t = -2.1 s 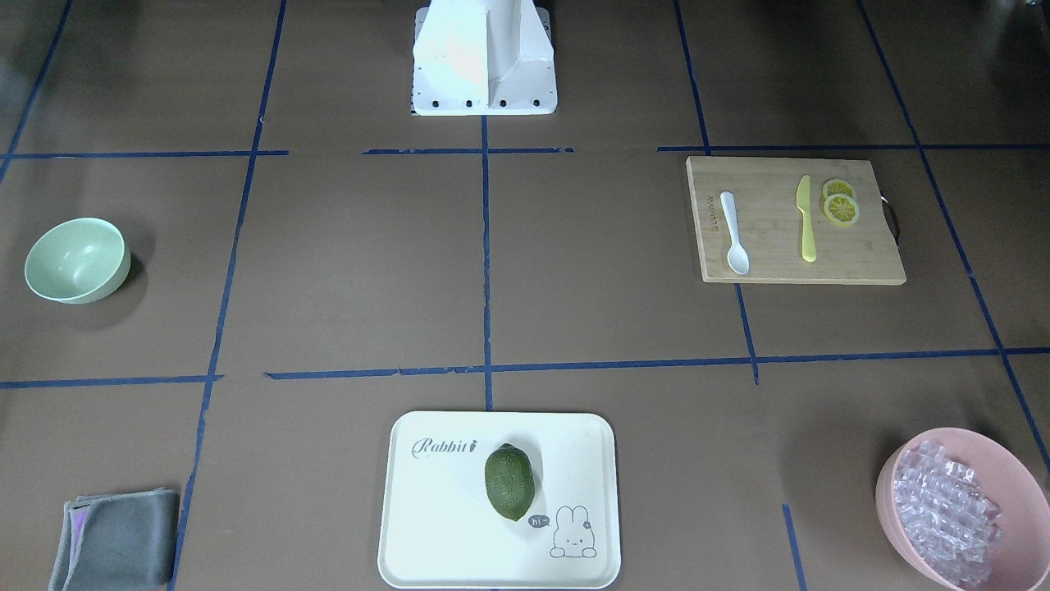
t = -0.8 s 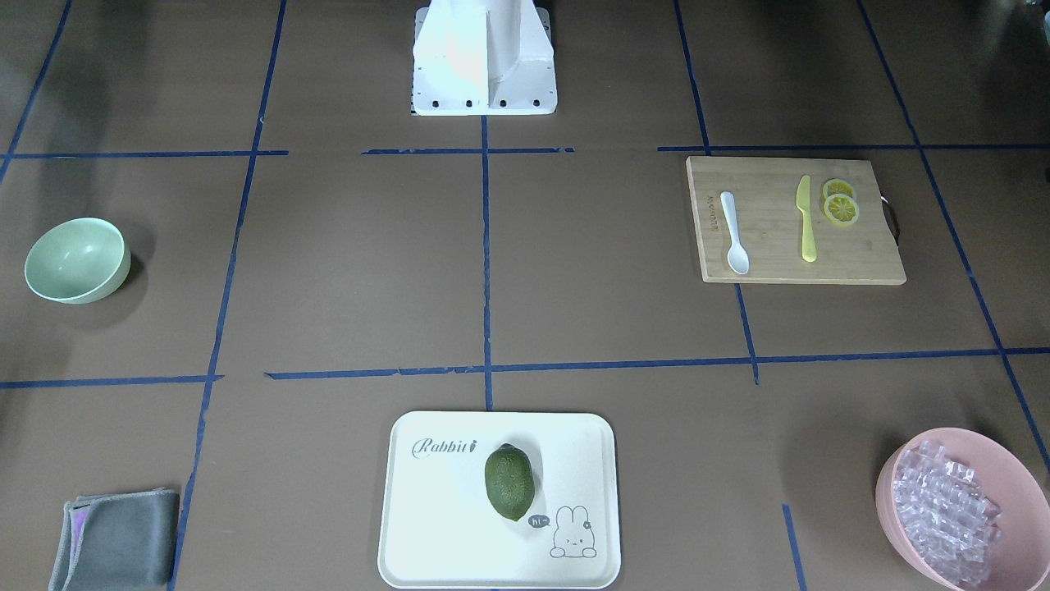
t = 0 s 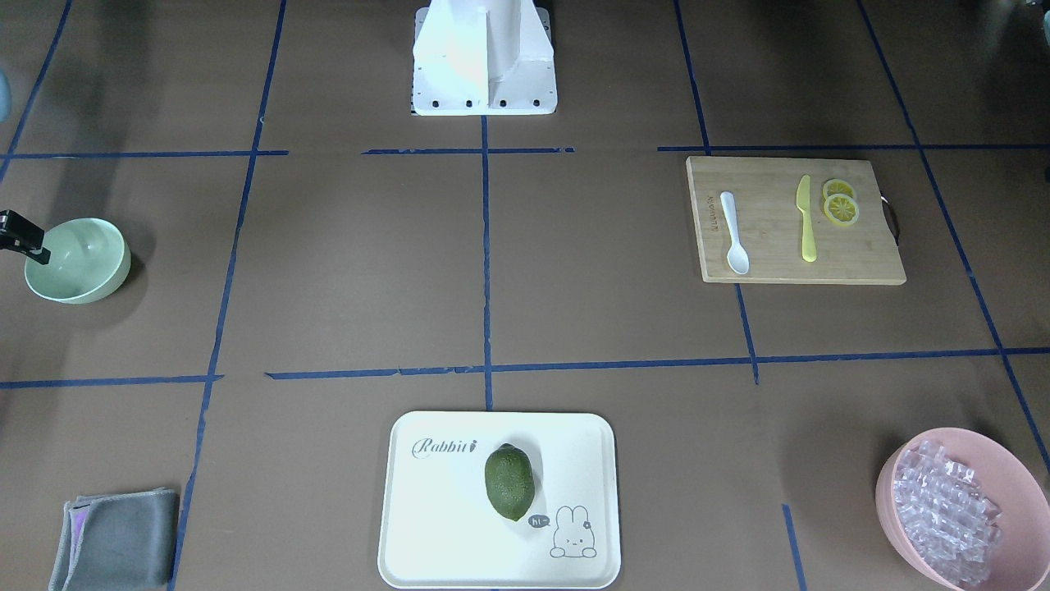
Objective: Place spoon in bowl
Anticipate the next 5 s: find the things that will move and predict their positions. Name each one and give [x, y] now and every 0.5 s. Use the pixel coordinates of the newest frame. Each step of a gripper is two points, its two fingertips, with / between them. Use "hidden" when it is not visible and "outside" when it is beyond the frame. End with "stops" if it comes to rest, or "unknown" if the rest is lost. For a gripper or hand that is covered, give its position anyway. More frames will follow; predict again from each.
mint green bowl: [77, 261] [86, 268] [121, 279] [209, 298] [300, 300] [394, 274] [488, 248] stops
robot's right gripper: [52, 259]/[2, 265] [41, 269]/[36, 269] [64, 284]/[61, 284] [141, 303]/[138, 303] [274, 295]/[271, 295] [406, 254]/[404, 254] [460, 231]/[458, 230] [463, 231]/[455, 229] [455, 256]/[401, 242] [327, 307]/[260, 298] [52, 329]/outside

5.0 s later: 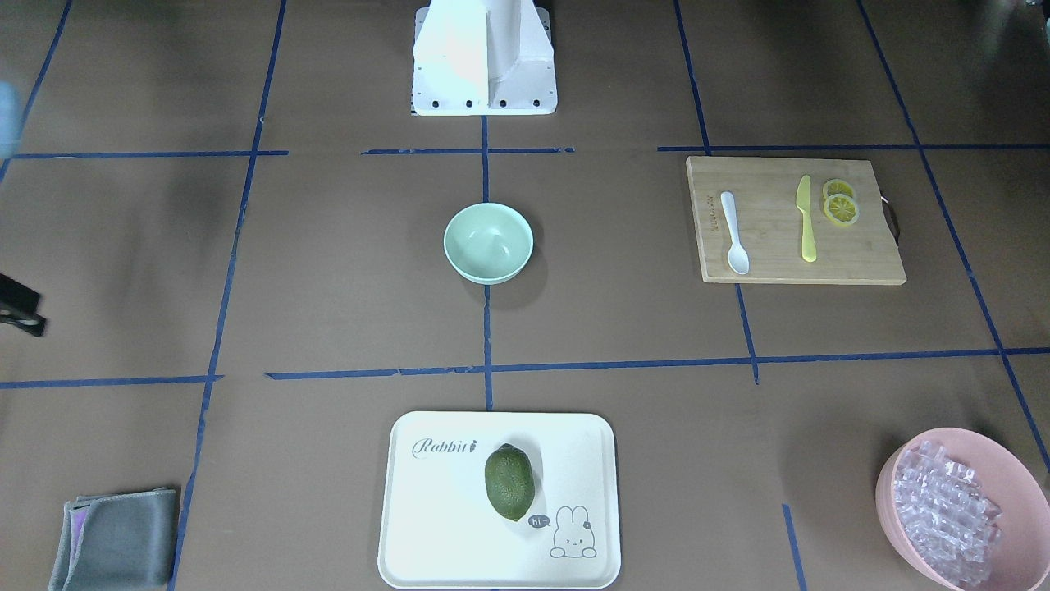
white plastic spoon: [733, 235] [733, 235] [733, 235] [733, 235] [733, 235] [733, 235] [733, 235] [735, 235] [724, 232] [708, 227] [610, 209]
robot's left gripper: outside outside/[1029, 207] [970, 235]/[906, 218] [828, 234]/[771, 226] [771, 228]/[719, 221] [754, 232]/[719, 228] [746, 236]/[715, 232] [742, 237]/[720, 234] [736, 236]/[726, 235] [717, 230]/[708, 228] [619, 214]/[610, 209]
robot's right gripper: [43, 328]/outside outside outside outside outside outside outside outside outside outside outside

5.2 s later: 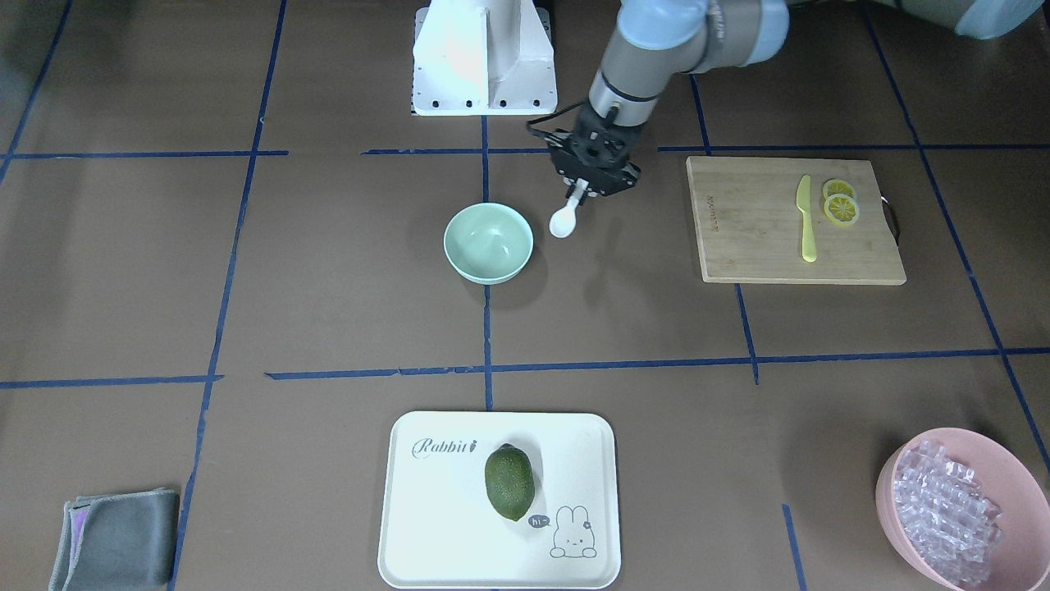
white plastic spoon: [573, 202] [545, 213] [518, 223] [497, 231] stops
robot's left gripper: [584, 204]/[574, 199] [508, 216]/[499, 211] [509, 224]/[481, 211] [554, 231]/[500, 208] [724, 261]/[662, 236] [976, 258]/[902, 237] outside/[1048, 198] outside stops

